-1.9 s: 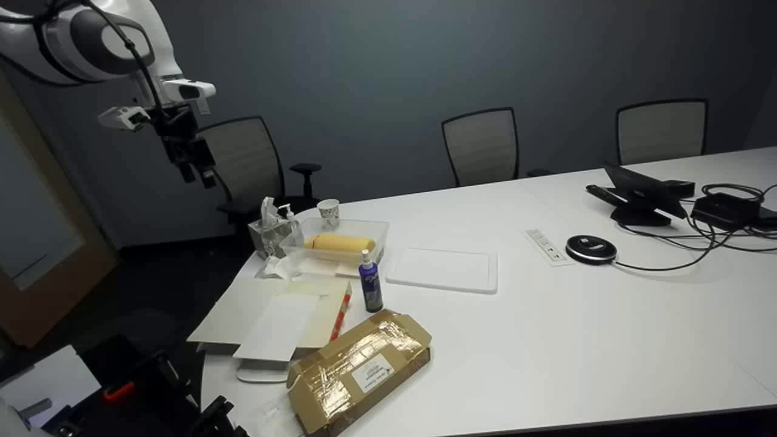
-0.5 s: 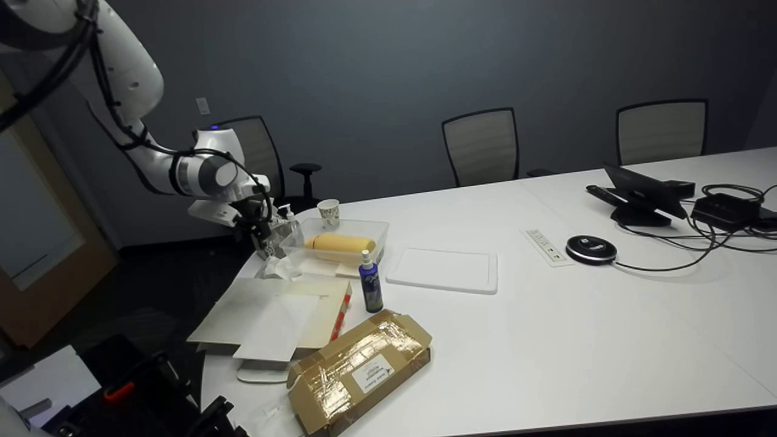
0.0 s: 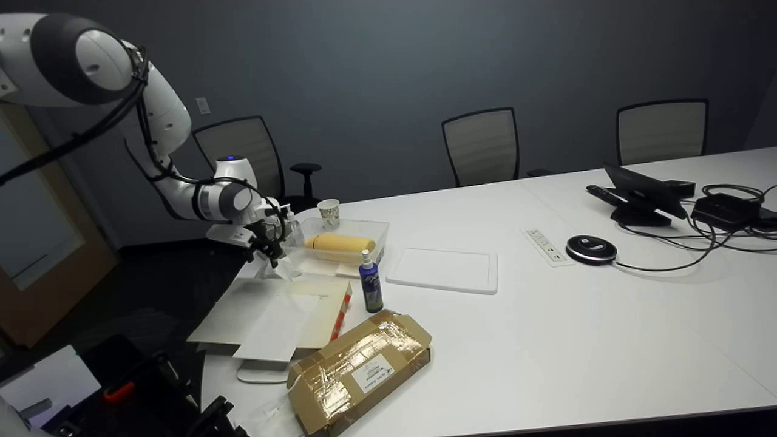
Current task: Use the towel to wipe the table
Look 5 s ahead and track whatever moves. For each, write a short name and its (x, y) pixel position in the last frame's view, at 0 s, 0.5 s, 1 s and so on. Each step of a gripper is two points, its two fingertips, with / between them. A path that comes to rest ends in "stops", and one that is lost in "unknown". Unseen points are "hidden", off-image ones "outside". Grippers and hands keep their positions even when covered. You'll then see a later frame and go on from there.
white paper towel: (279, 267) (279, 267) (279, 265) (277, 259) (280, 252) (305, 253) (343, 259) (368, 266) (395, 281) (417, 292) (430, 301)
gripper: (275, 265)/(253, 260) (283, 273)/(263, 270) (281, 276)/(275, 275) (273, 256)/(273, 256) (265, 244)/(265, 244) (301, 255)/(300, 255) (346, 265)/(346, 265) (352, 266)/(352, 266) (389, 283)/(389, 283) (414, 296)/(414, 296) (425, 303)/(424, 302)

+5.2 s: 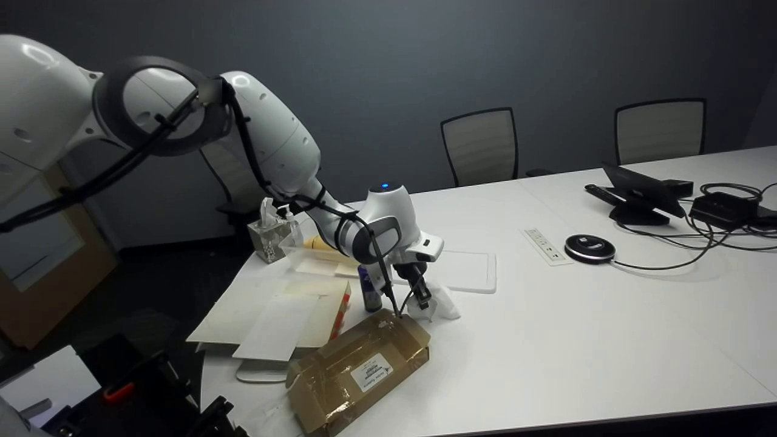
white paper towel: (432, 303) (421, 308) (417, 314) (426, 310) (427, 303) (424, 299) (419, 303) (422, 308) (431, 305) stops
gripper: (425, 307)/(425, 307) (413, 310)/(413, 310) (404, 322)/(404, 322) (419, 313)/(419, 312) (423, 305)/(423, 305) (419, 297)/(419, 297) (411, 302)/(411, 302) (413, 314)/(413, 314) (425, 308)/(425, 308) (423, 300)/(423, 300) (420, 299)/(420, 299)

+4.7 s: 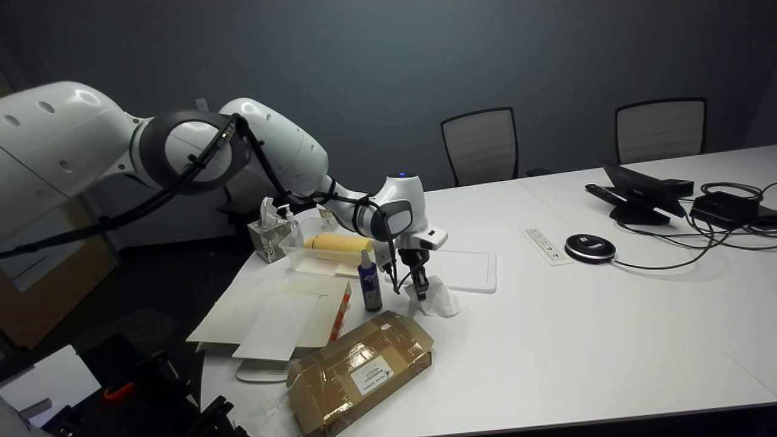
white paper towel: (432, 299) (425, 300) (433, 294) (429, 271) (389, 233) (329, 214) (277, 217) (255, 234) (232, 250) (240, 257) (260, 266)
gripper: (422, 299)/(422, 299) (418, 299)/(418, 299) (425, 302)/(425, 302) (423, 272)/(423, 272) (390, 234)/(390, 234) (319, 209)/(319, 209) (271, 218)/(270, 218) (249, 238)/(249, 238) (240, 252)/(240, 252) (249, 258)/(249, 258) (262, 255)/(250, 256)

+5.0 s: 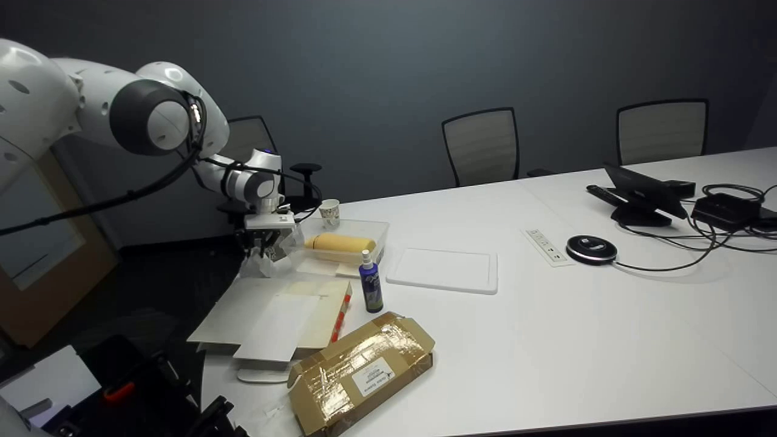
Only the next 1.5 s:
gripper: (262, 255)/(250, 256) (274, 239)/(248, 242) (300, 221)/(272, 225) (331, 218)/(302, 221)

